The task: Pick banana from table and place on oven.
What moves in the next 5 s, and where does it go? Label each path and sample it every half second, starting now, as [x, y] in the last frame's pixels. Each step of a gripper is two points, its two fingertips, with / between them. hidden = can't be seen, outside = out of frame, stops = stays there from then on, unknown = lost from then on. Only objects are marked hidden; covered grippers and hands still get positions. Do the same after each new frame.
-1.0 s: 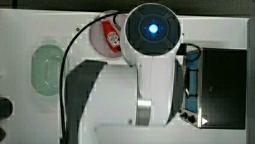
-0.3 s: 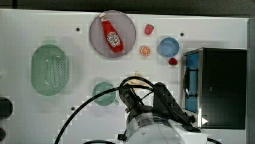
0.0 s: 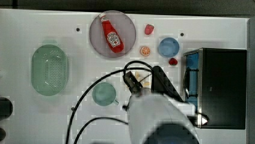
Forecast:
peeled toy banana: [139, 81] hidden hidden hidden [138, 80] [148, 76] [168, 70] [191, 66] [226, 72] hidden [228, 88]
gripper: [148, 103]/[132, 79] [140, 95]/[130, 79] [138, 96]/[128, 82] [136, 94]/[130, 85] [134, 91]/[130, 86] [134, 91]/[130, 86] [146, 72]/[141, 64] [193, 79]/[189, 70] [227, 91]/[223, 84] [237, 98]/[229, 90] [247, 100]/[229, 85]

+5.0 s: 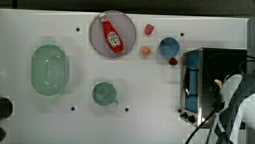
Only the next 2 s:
gripper: [246, 100]/[229, 85] [228, 86]/[210, 72] [170, 67]/[152, 51] [142, 87]/[120, 67] [167, 90]/[148, 65]

